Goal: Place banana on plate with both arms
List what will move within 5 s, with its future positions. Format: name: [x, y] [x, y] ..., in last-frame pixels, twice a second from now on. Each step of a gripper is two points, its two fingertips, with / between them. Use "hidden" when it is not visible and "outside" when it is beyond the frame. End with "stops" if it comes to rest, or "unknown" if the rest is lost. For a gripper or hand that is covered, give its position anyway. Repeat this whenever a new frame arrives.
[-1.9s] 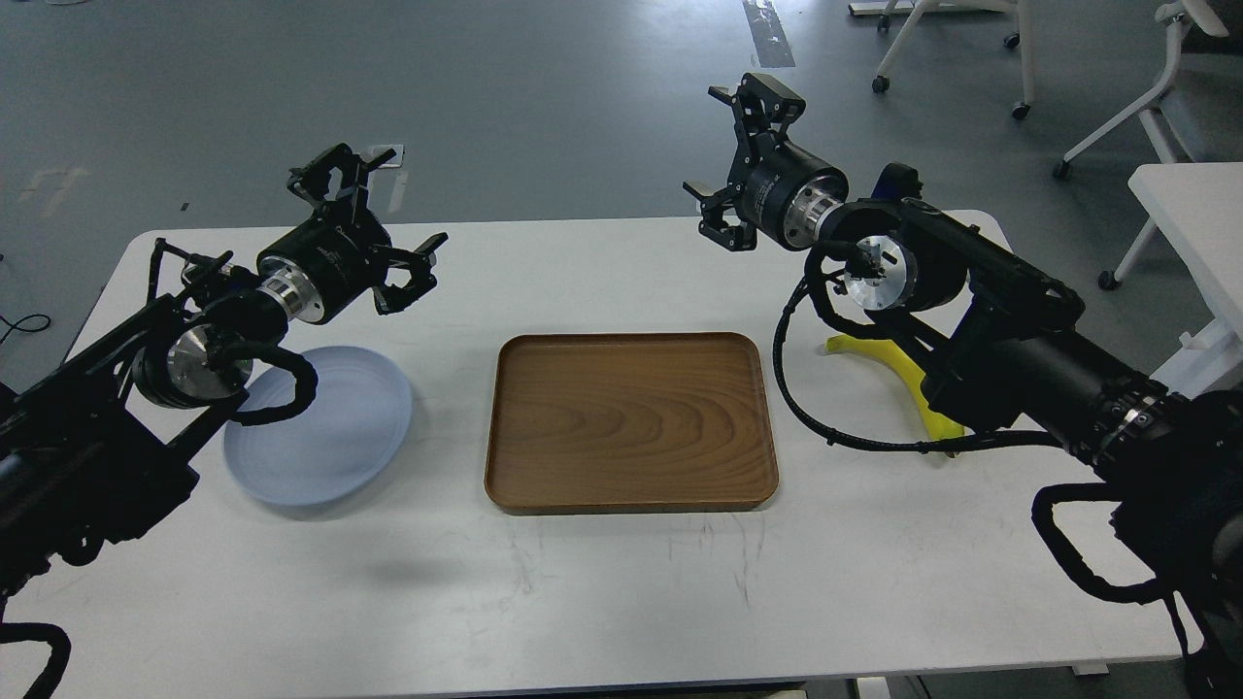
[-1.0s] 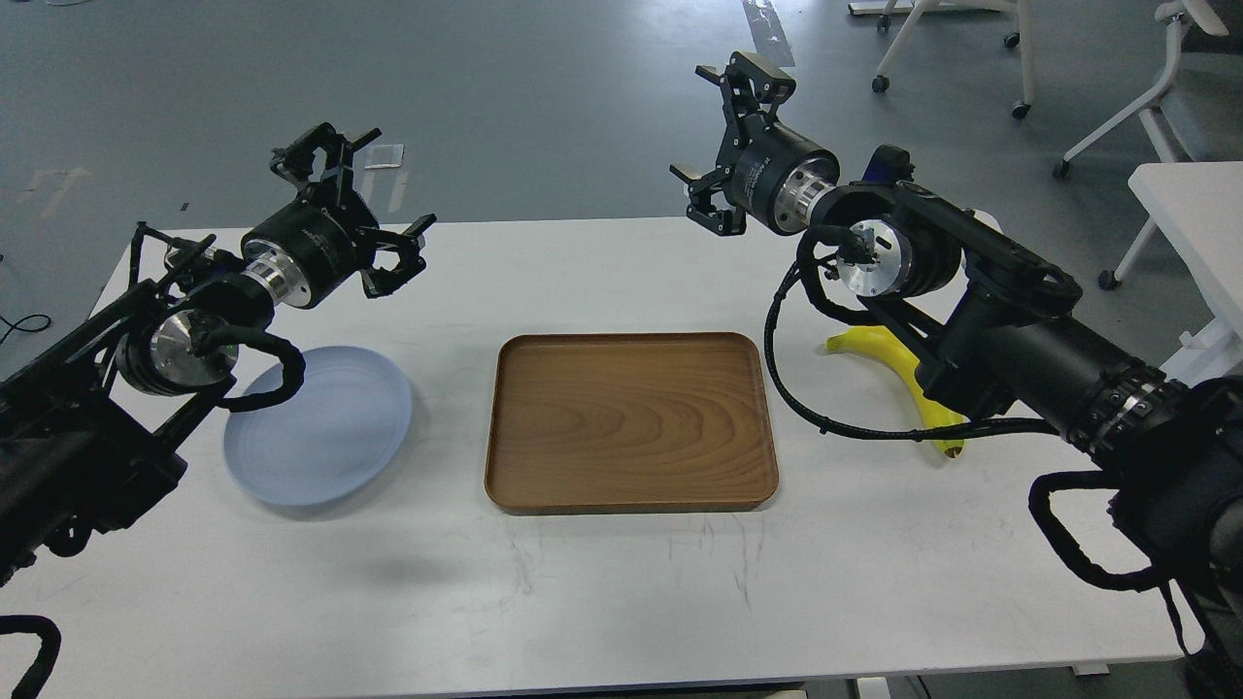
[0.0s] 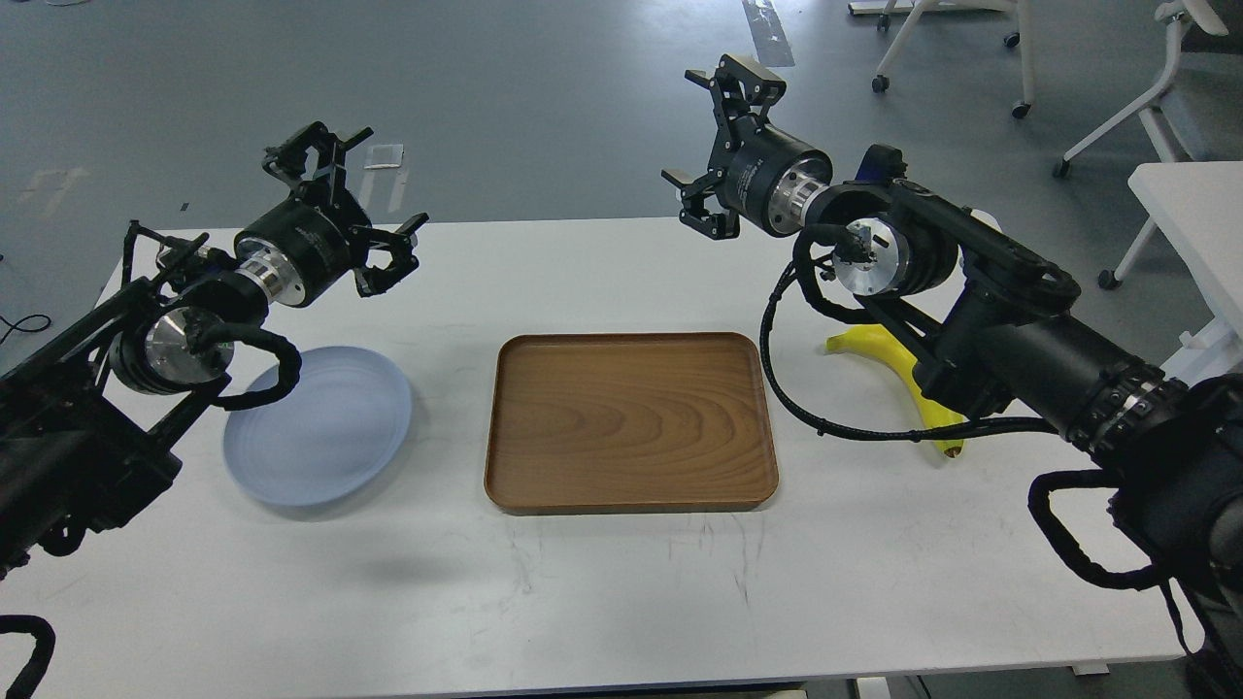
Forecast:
light blue plate: [318, 427] [318, 427] [318, 427] [318, 427] [318, 427] [318, 427] [318, 427] [318, 427] [315, 429] [337, 417] [422, 382]
robot's left gripper: [361, 126]/[417, 203] [367, 127]/[422, 204] [376, 106]/[371, 180] [338, 177]/[278, 195] [327, 333]/[267, 328] [275, 385]/[218, 382] [272, 411]/[221, 410] [264, 426]/[222, 425] [241, 437]/[241, 437] [249, 413]/[249, 413] [343, 349]/[343, 349]
robot's right gripper: [693, 76]/[668, 166] [688, 82]/[665, 171] [692, 93]/[670, 182] [706, 91]/[684, 179] [784, 107]/[758, 191] [799, 105]/[772, 188] [798, 107]/[771, 190] [798, 107]/[771, 191] [799, 107]/[773, 191] [804, 107]/[777, 190] [821, 101]/[793, 184]

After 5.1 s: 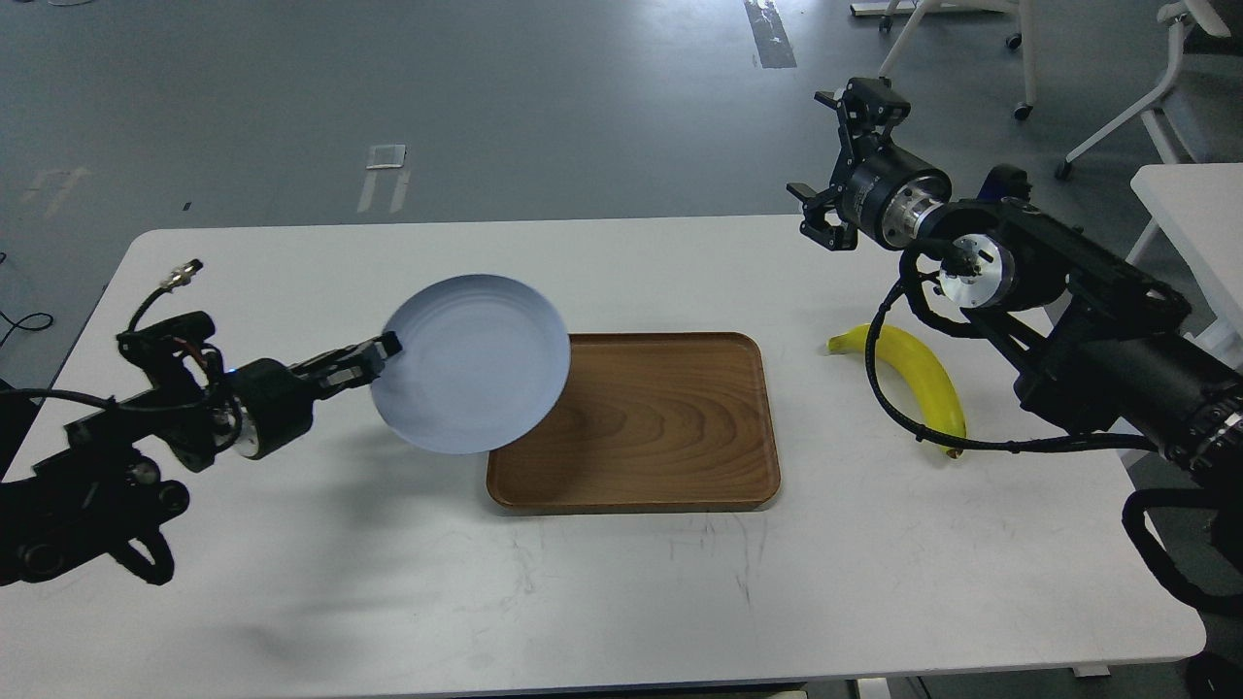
light blue plate: [470, 363] [620, 404] [621, 414] [627, 421] stops
yellow banana: [909, 379] [909, 379] [909, 379] [909, 379] [909, 379] [909, 379] [902, 374] [767, 292] [628, 378] [662, 387] [654, 397]
robot's left gripper: [431, 334]/[431, 334] [573, 363]/[573, 363] [560, 368]/[559, 368] [595, 326]/[541, 329] outside/[444, 75] [399, 66]/[435, 153] [388, 69]/[426, 155] [393, 84]/[431, 168] [379, 84]/[417, 168] [384, 100]/[421, 183] [381, 101]/[417, 183]
robot's right gripper: [822, 95]/[793, 179] [843, 81]/[811, 166] [849, 77]/[817, 162] [849, 77]/[817, 163] [844, 164]/[883, 215] [904, 322]/[964, 320] [914, 381]/[928, 380] [780, 286]/[780, 286] [635, 381]/[635, 381] [670, 386]/[675, 383] [650, 389]/[703, 356]

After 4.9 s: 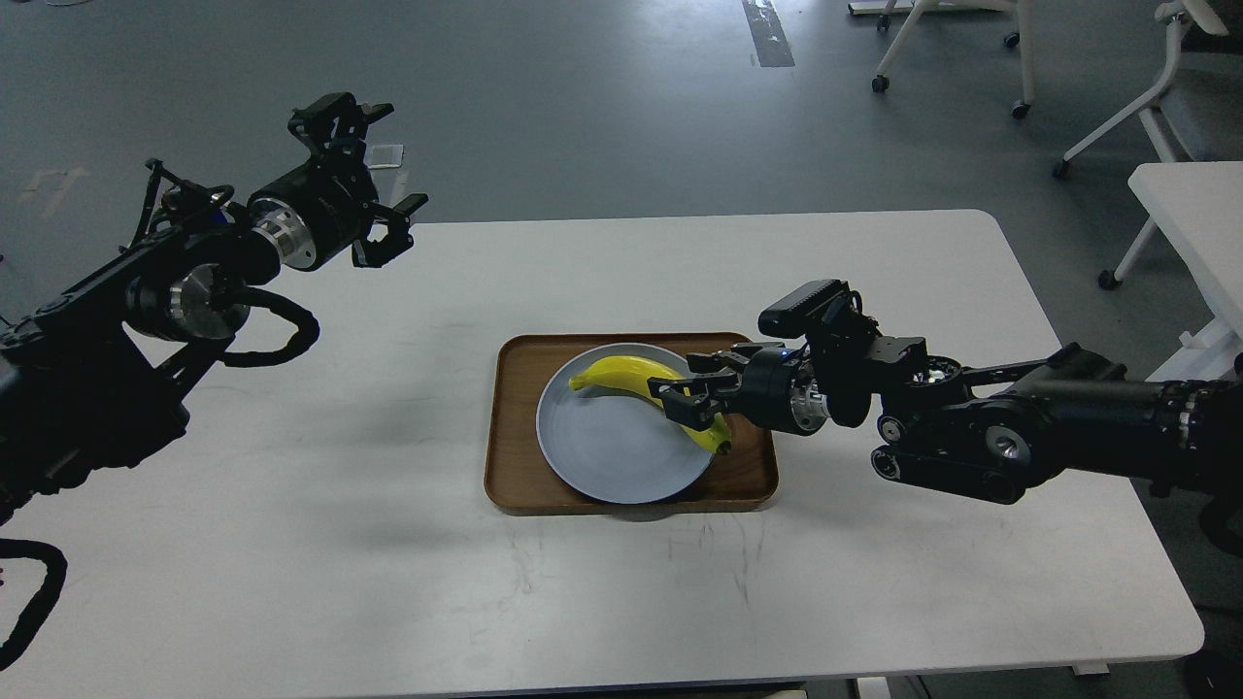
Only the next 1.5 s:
robot's left gripper: [381, 100]/[417, 183] [384, 86]/[424, 169] [404, 108]/[462, 182] [395, 138]/[455, 207]
robot's right gripper: [649, 394]/[703, 361] [693, 178]/[752, 192] [814, 82]/[782, 168] [830, 114]/[786, 196]

